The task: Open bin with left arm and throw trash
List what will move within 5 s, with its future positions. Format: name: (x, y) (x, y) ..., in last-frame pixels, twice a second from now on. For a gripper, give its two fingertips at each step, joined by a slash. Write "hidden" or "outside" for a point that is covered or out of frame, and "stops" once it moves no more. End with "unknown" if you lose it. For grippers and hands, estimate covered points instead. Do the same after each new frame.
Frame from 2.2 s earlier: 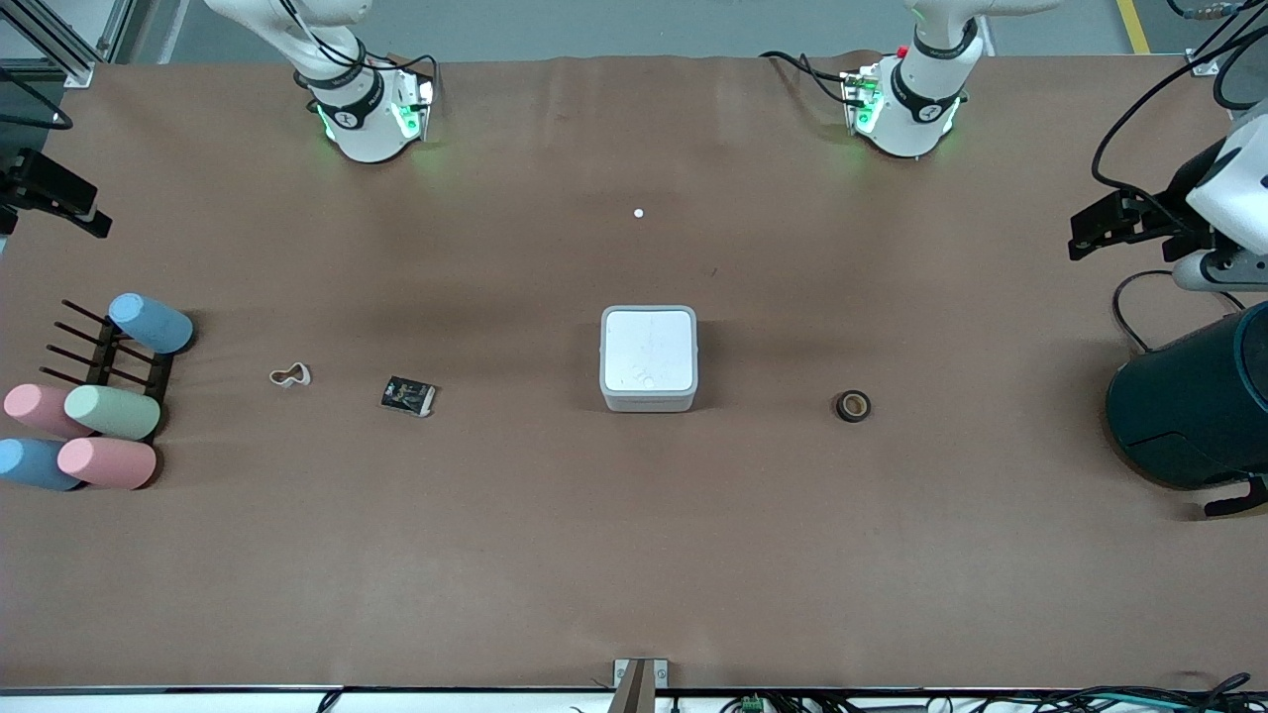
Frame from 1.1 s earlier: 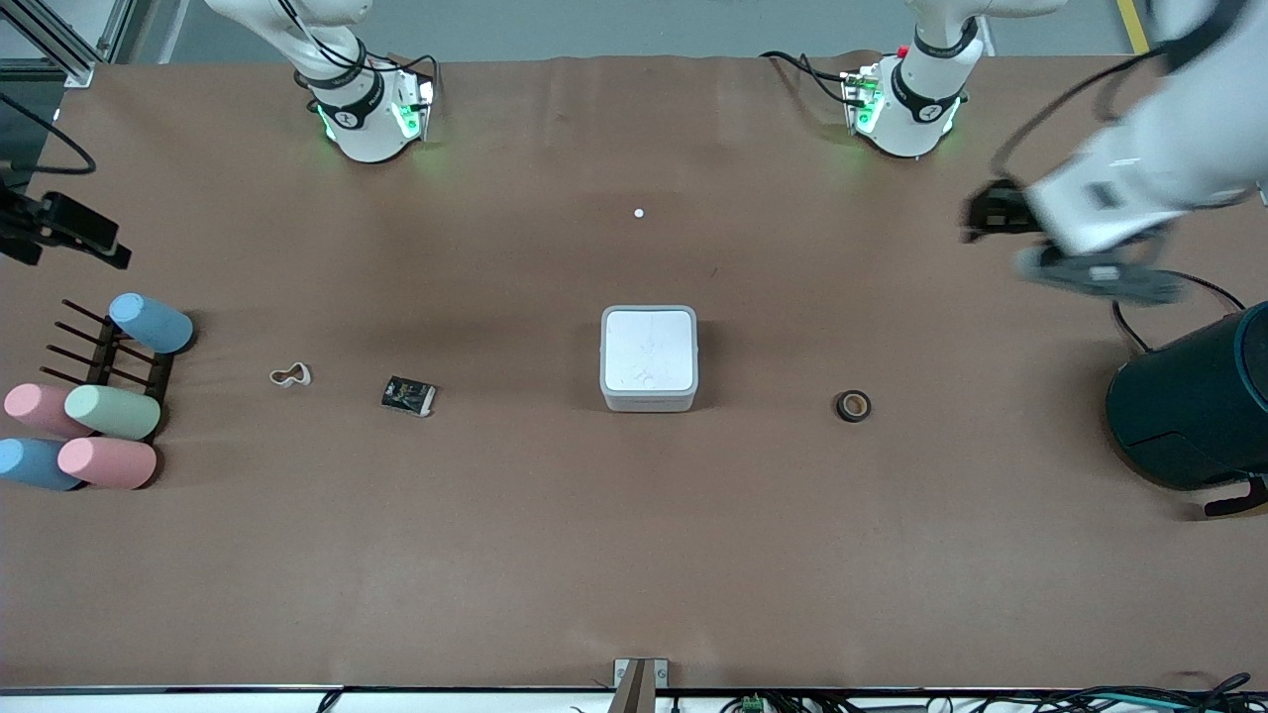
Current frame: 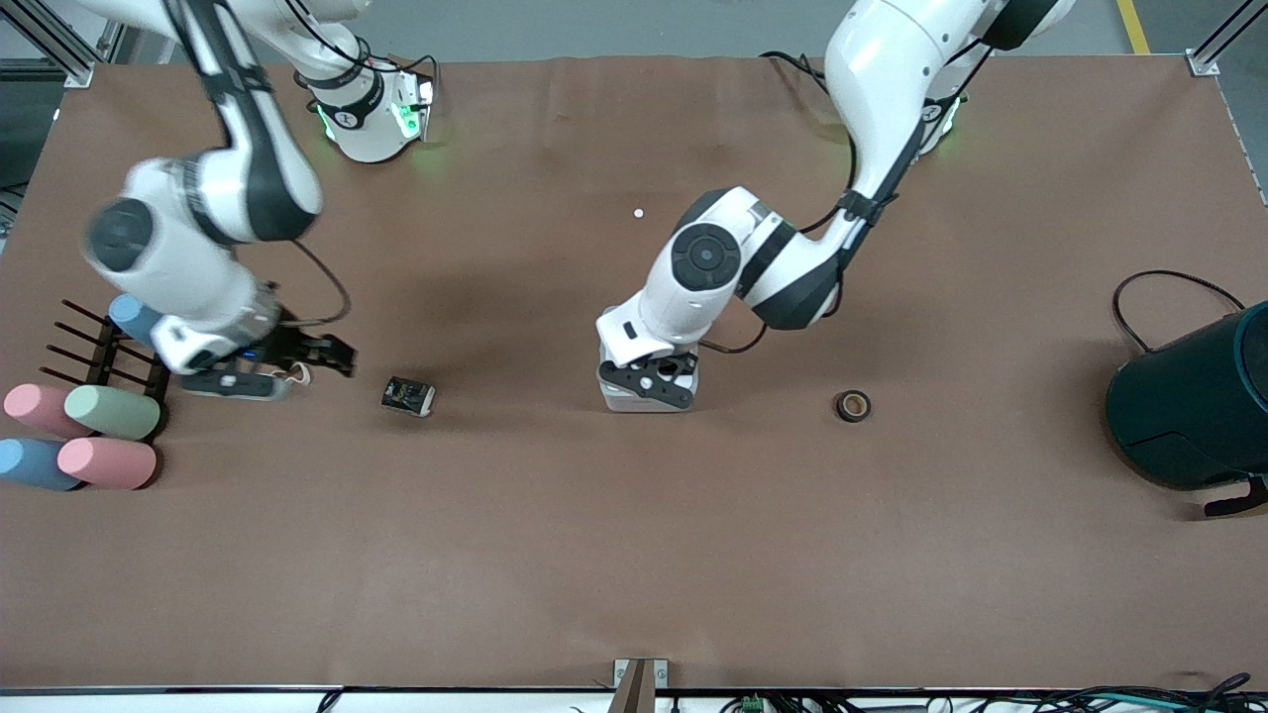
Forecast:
small black packet: (408, 396) (408, 396) (408, 396) (406, 400) (401, 409) (478, 395) (591, 366) (649, 351) (652, 354) (652, 362) (652, 364)
robot's left gripper: (645, 367)/(645, 367) (640, 366)/(641, 367) (636, 379)/(636, 380) (688, 368)/(689, 368) (796, 378)/(802, 380) (830, 377)/(868, 401) (845, 381)/(890, 411) (838, 396)/(881, 425) (842, 402)/(873, 424) (837, 406)/(862, 424) (737, 376)/(764, 394)
robot's right gripper: (293, 368)/(348, 372) (381, 383)/(429, 391) (385, 391)/(431, 400) (387, 401)/(421, 408) (389, 411)/(407, 415) (416, 406)/(434, 415) (600, 365)/(619, 372) (633, 363)/(652, 369) (628, 346)/(663, 357) (591, 337)/(643, 356) (396, 380)/(446, 409)

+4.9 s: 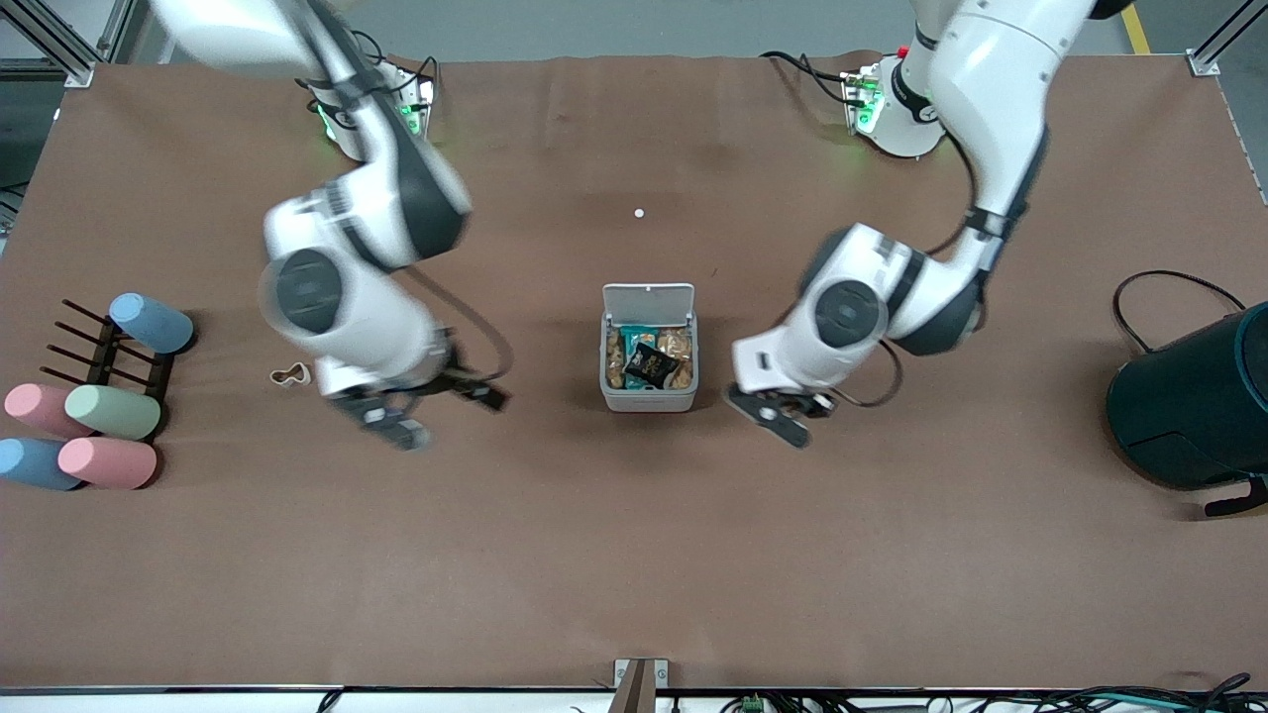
twisted white rubber band: (291, 374) hidden (291, 374) (291, 374) (298, 372) (313, 368) (328, 363) (476, 355) (640, 347) stops
robot's left gripper: (769, 386)/(795, 405) (691, 366)/(719, 383) (663, 354)/(691, 368) (660, 357)/(703, 378) (695, 363)/(750, 386) (835, 382)/(901, 403) (999, 316)/(1082, 329) (1034, 258)/(1123, 265) (1044, 248)/(1136, 255) (1056, 244)/(1140, 247) (1060, 253)/(1142, 254)
robot's right gripper: (450, 370)/(502, 399) (292, 384)/(341, 400) (230, 372)/(277, 377) (254, 381)/(299, 384) (276, 382)/(315, 383) (295, 379)/(310, 380) (307, 372)/(313, 373) (480, 368)/(486, 371) (627, 354)/(633, 357) (624, 353)/(645, 361) (597, 350)/(642, 369)

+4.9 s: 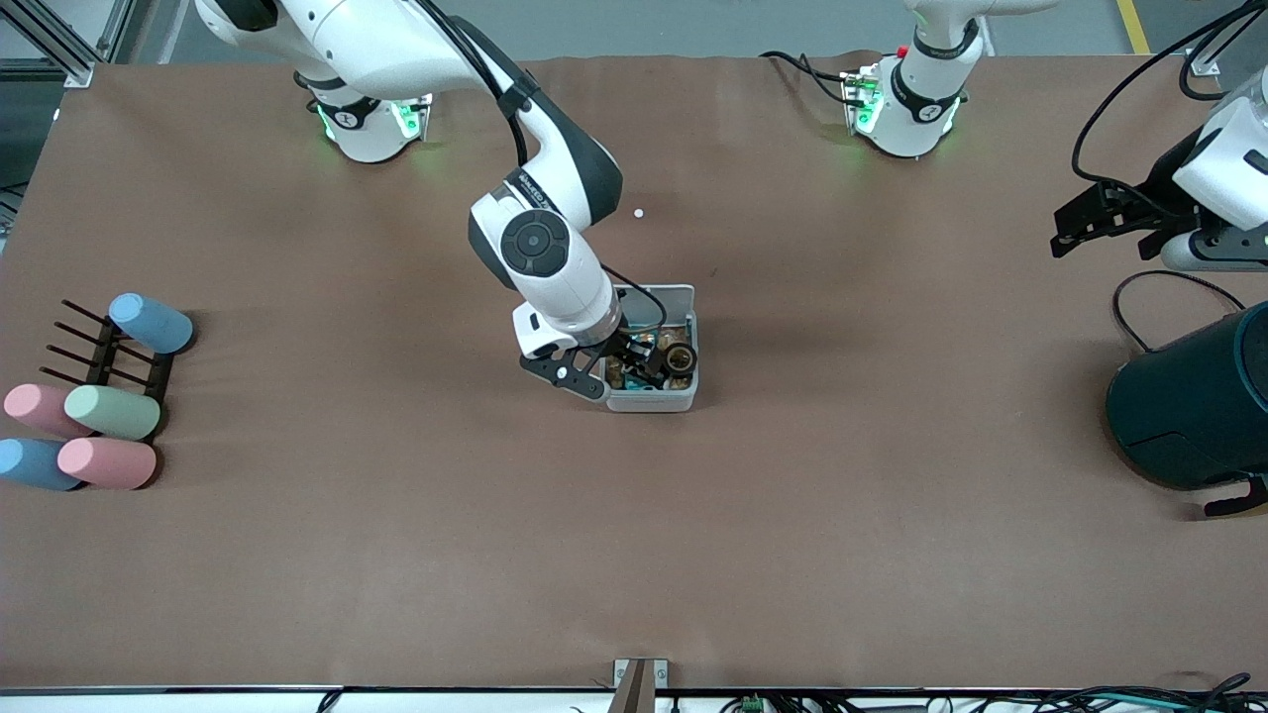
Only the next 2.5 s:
robot's left gripper: (1054, 252)/(1136, 254) (1094, 270)/(1176, 267) (1089, 271)/(1171, 270) (1092, 270)/(1175, 269) stops
robot's right gripper: (603, 352)/(647, 370) (482, 347)/(536, 375) (136, 270)/(205, 284) outside/(68, 182) (34, 179)/(119, 187) (20, 190)/(104, 201)

